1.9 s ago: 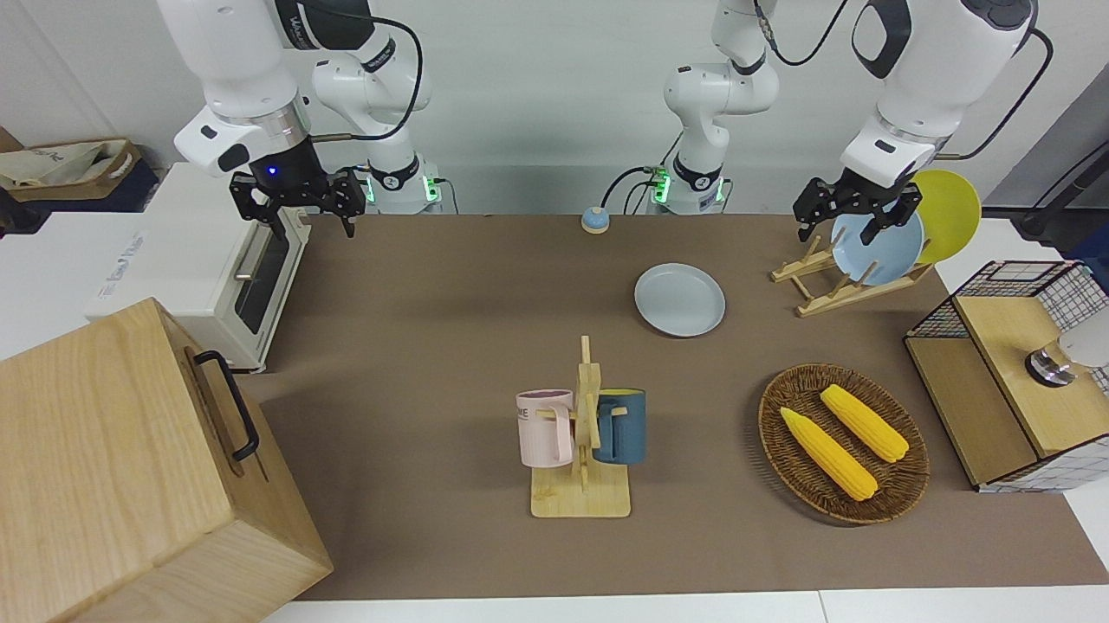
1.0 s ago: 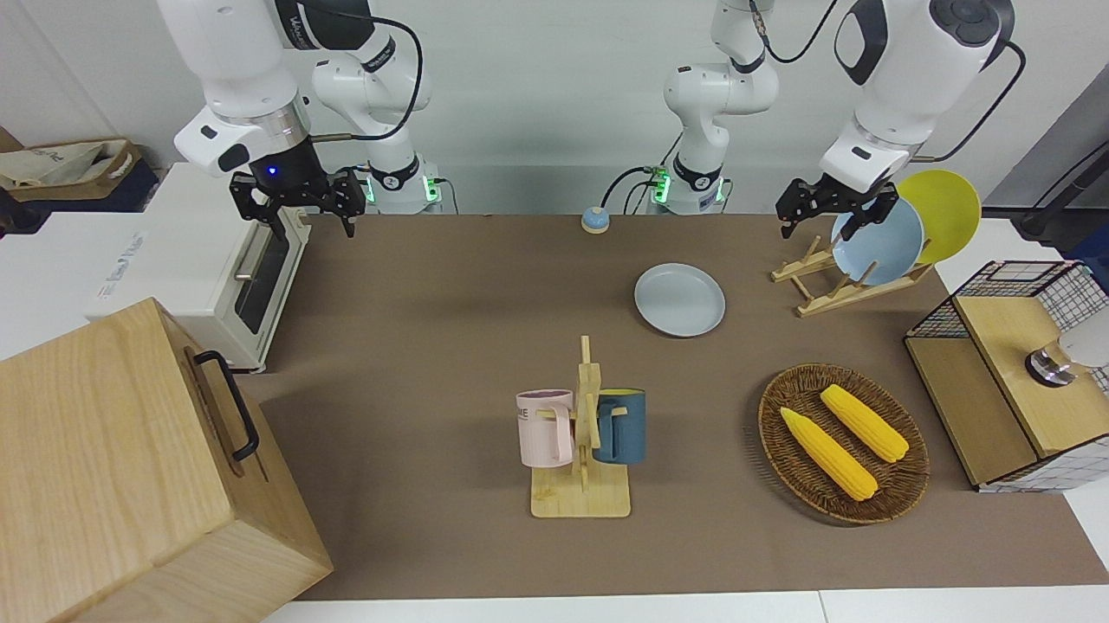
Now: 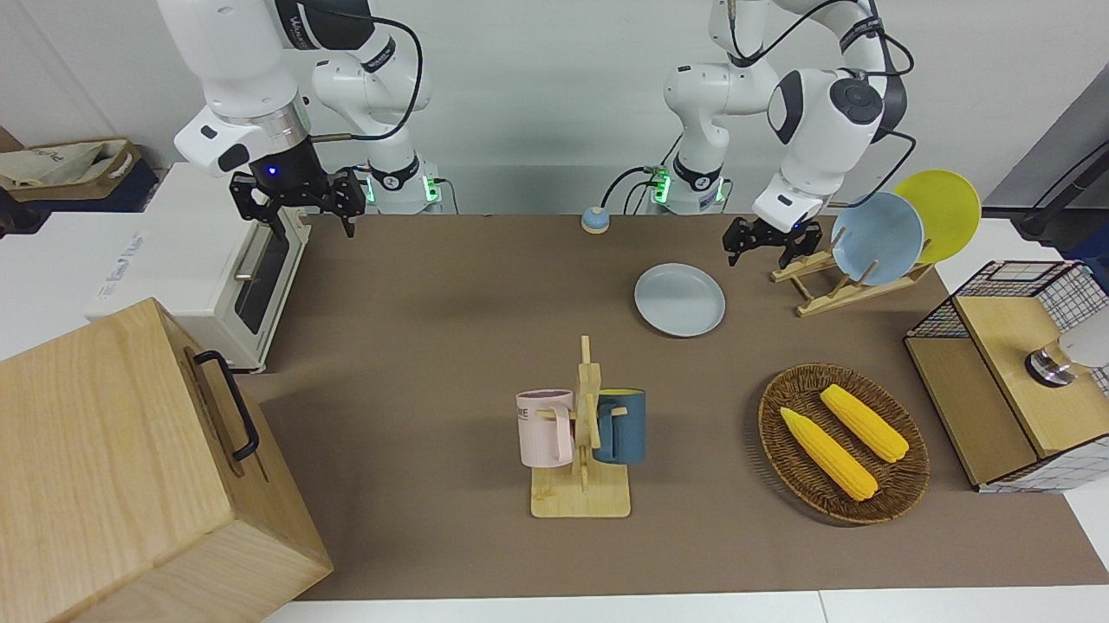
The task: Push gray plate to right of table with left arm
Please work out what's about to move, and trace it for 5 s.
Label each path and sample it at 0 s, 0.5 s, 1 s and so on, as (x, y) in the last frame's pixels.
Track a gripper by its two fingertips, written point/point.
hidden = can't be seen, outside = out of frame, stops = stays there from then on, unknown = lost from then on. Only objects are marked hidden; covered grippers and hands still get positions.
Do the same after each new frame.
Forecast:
gray plate: (679, 299) (679, 299) (679, 299) (679, 299) (679, 299) (679, 299) (678, 299) (655, 299) (624, 299) (590, 301) (556, 303)
robot's left gripper: (732, 263)/(779, 265) (720, 274)/(764, 276) (707, 286)/(748, 288) (699, 295)/(740, 297) (700, 296)/(737, 298) (713, 300)/(721, 300) (717, 300)/(718, 300) (695, 300)/(695, 300) (663, 298)/(663, 298) (624, 302)/(624, 302) (592, 301)/(592, 301)

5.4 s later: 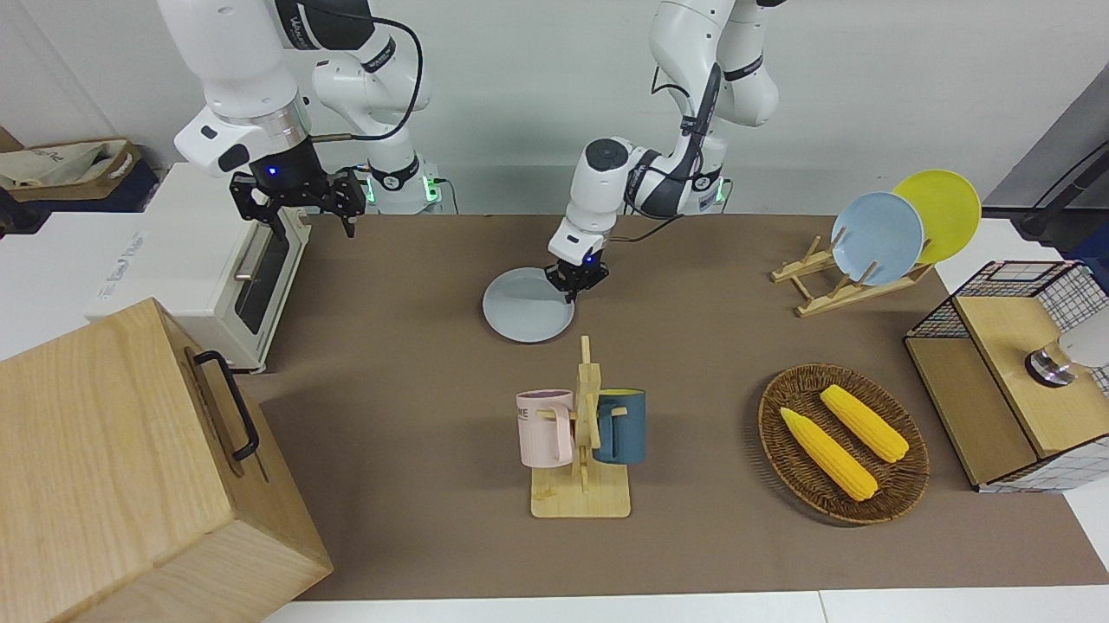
gray plate: (529, 305) (499, 305) (472, 305) (458, 303) stops
robot's left gripper: (570, 301)/(570, 300) (541, 300)/(541, 300) (511, 299)/(512, 299) (498, 297)/(498, 297) (491, 296)/(503, 294) (475, 294)/(515, 288) (482, 297)/(523, 289) (526, 297)/(570, 290) (590, 284)/(636, 279) (630, 267)/(678, 264) (682, 260)/(731, 257)

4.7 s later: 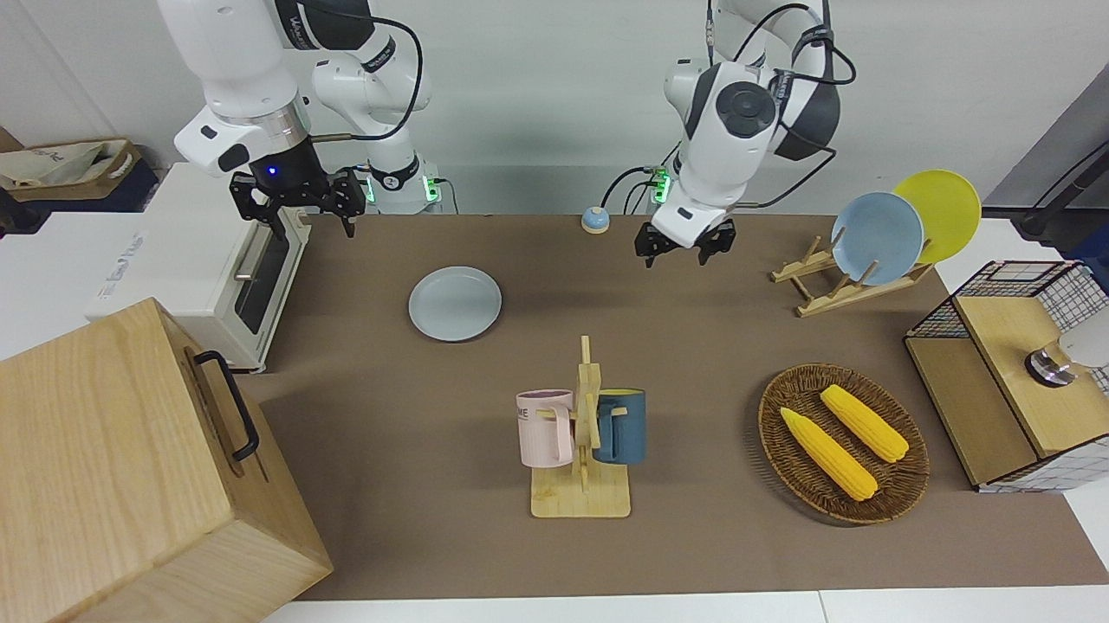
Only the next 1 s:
robot's left gripper: (654, 263)/(703, 260) (717, 252)/(767, 250) (775, 240)/(827, 240)

